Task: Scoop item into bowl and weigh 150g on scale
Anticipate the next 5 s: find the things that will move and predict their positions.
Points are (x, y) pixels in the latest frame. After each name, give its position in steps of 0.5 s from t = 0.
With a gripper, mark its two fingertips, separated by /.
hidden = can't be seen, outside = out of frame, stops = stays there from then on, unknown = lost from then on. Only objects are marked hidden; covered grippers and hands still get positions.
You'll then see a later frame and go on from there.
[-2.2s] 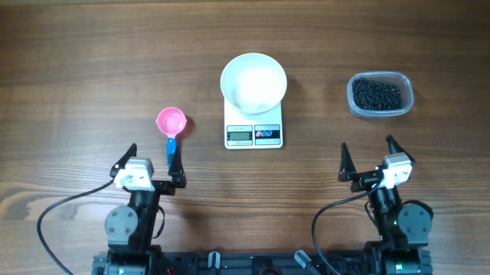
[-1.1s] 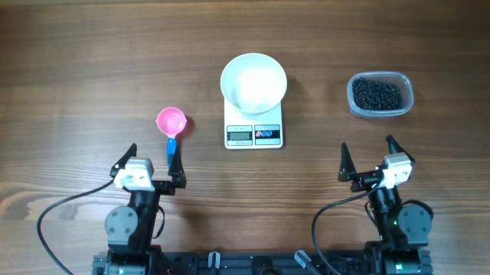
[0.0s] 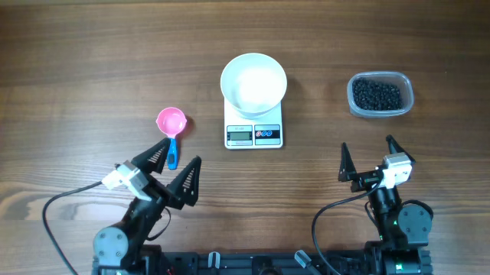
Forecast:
robot's left gripper: (168, 139)/(197, 157) (144, 144)/(182, 161) (151, 136)/(188, 136) (157, 144)/(193, 143) (152, 143)/(189, 141) (152, 143)/(189, 141) (152, 144)/(189, 141) (152, 145)/(189, 142) (152, 145)/(188, 142) (142, 149)/(180, 142) (132, 151)/(171, 136)

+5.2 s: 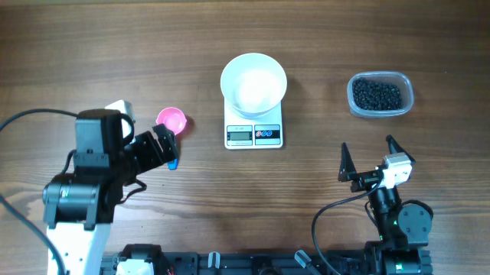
robot's left gripper: (134, 151)/(173, 135) (140, 153)/(177, 137) (115, 160)/(147, 134) (112, 159)/(144, 133) (118, 161)/(149, 136) (128, 158)/(159, 136) (136, 163)/(165, 142) (135, 158)/(164, 137) (138, 156)/(168, 138) (141, 159)/(170, 141) (145, 155)/(174, 140)

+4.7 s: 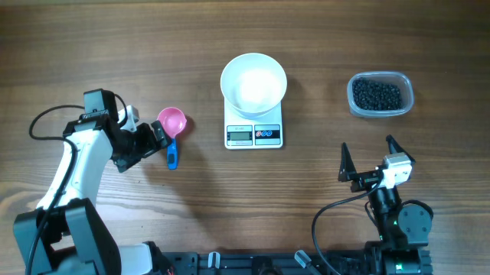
pink scoop with blue handle: (171, 132) (171, 132) (171, 132) (171, 132) (171, 132) (171, 132) (172, 132) (173, 132) (175, 131) (176, 128) (178, 111)
robot's left gripper: (142, 158)/(171, 141) (145, 155)/(174, 140) (145, 154)/(174, 140) (144, 152)/(174, 138) (150, 154)/(178, 141) (159, 148)/(185, 136) (172, 145)/(196, 136) (175, 144)/(192, 139) (178, 141)/(184, 140) (182, 137)/(184, 136) (185, 120)/(185, 120)

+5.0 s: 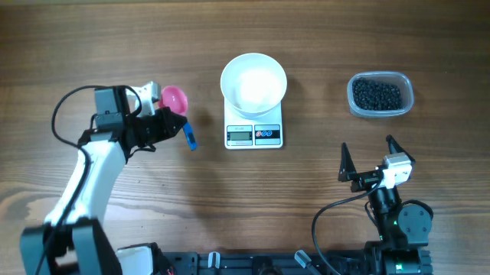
pink scoop with blue handle: (178, 111) (183, 103) (190, 102) (206, 111) (222, 118) (233, 126) (250, 137) (257, 140) stops
robot's left gripper: (185, 120)/(185, 120) (194, 107)/(194, 107) (198, 115)/(198, 115) (225, 130)/(225, 130) (228, 131)/(228, 131) (239, 139)/(239, 139) (255, 152)/(255, 152) (259, 154)/(260, 154) stops

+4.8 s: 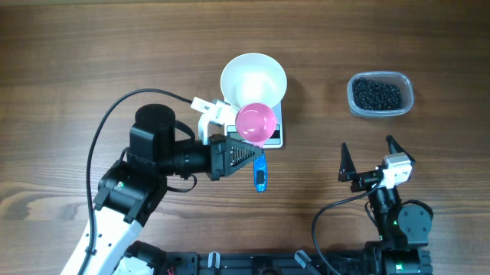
pink scoop with blue handle: (257, 138) (257, 136) (257, 136) (255, 131) (242, 112) (233, 96) (237, 81) (251, 77) (282, 94) (304, 99) (312, 103)
robot's left gripper: (260, 152)/(260, 152) (261, 150)/(261, 150) (261, 150)/(261, 150) (260, 146)/(260, 146) (250, 124)/(250, 124) (242, 108)/(243, 108) (250, 89)/(250, 89) (258, 88)/(258, 88) (296, 112)/(296, 112) (315, 110)/(316, 110) (323, 115)/(323, 115)
robot's right gripper: (344, 144)/(386, 136) (344, 144)/(386, 136) (344, 144)/(386, 136) (344, 144)/(386, 136) (344, 144)/(386, 136) (334, 148)/(366, 137) (359, 148)/(367, 136) (366, 148)/(350, 142) (353, 163)/(327, 163) (344, 160)/(321, 169) (340, 165)/(325, 167)

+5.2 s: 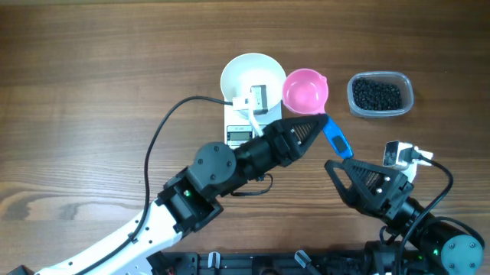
pink scoop with blue handle: (314, 105) (316, 112) (317, 113) (318, 115) (318, 116) (318, 116) (319, 116) (319, 116) (322, 109) (327, 98) (330, 91)
robot's left gripper: (325, 118)/(325, 118) (328, 123)/(328, 123) (327, 124)/(327, 124) (330, 128)/(330, 128) (330, 128)/(330, 128) (330, 128)/(330, 128) (330, 128)/(330, 128) (330, 128)/(330, 128) (329, 128)/(332, 127) (321, 134)/(338, 126) (288, 141)/(317, 141)
robot's right gripper: (343, 161)/(328, 163) (352, 151)/(340, 151) (352, 151)/(340, 151) (350, 151)/(342, 151) (350, 150)/(341, 151) (349, 150)/(341, 151) (347, 151)/(340, 152) (346, 151)/(340, 153) (343, 152)/(341, 153) (343, 141)/(342, 141) (351, 117)/(352, 117)

